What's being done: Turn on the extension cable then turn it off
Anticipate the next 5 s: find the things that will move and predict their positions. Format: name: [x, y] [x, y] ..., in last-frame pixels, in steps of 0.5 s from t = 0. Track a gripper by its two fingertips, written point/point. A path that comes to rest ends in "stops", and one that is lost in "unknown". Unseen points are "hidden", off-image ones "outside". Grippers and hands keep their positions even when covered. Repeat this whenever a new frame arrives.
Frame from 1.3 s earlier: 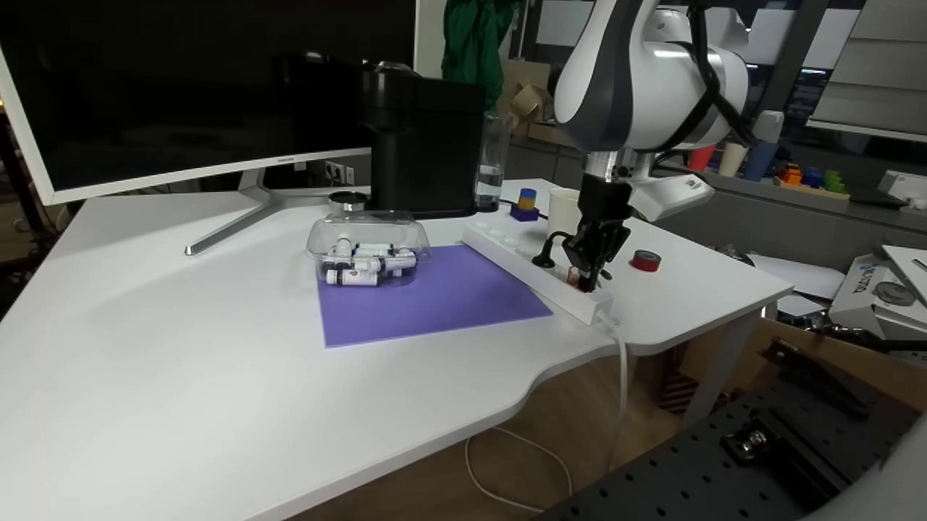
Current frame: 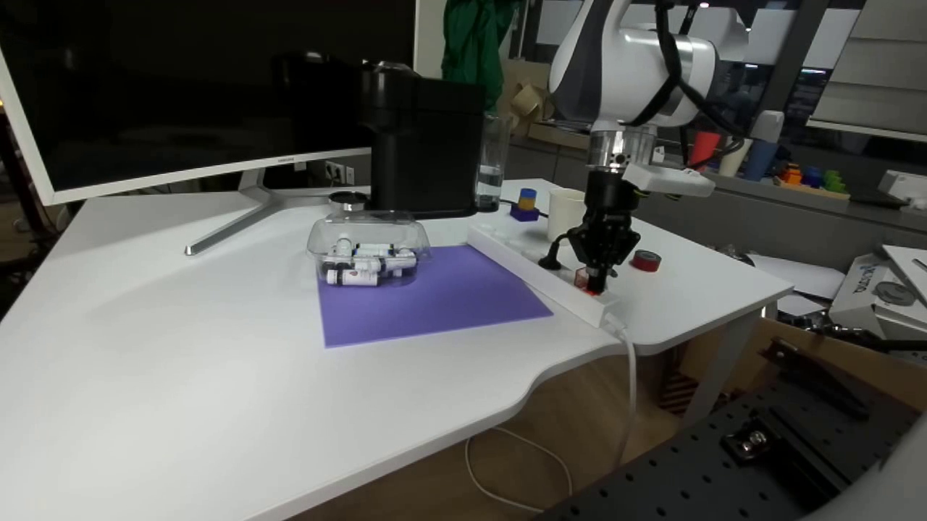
gripper: [596, 290]/[595, 290] [596, 295]/[596, 295] [586, 261]/[586, 261] [584, 239]/[584, 239] [582, 250]/[581, 250] [594, 264]/[594, 264] [596, 283]/[595, 284] [592, 292]/[591, 292] stops

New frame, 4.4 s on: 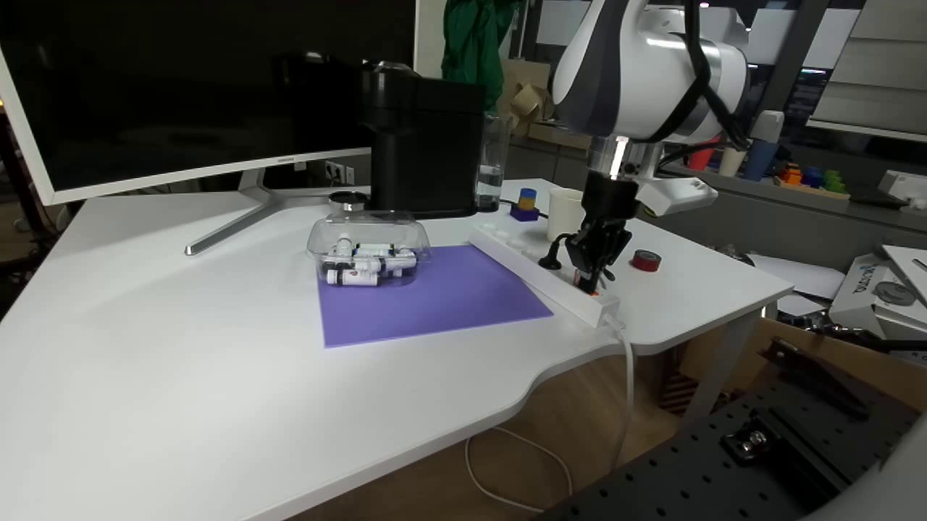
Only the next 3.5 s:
gripper: [586, 290]/[586, 290] [586, 290]/[586, 290] [587, 291]/[586, 291] [587, 290]/[587, 290] [575, 230]/[575, 230] [566, 185]/[565, 185] [565, 185]/[558, 187] [572, 166]/[550, 170]

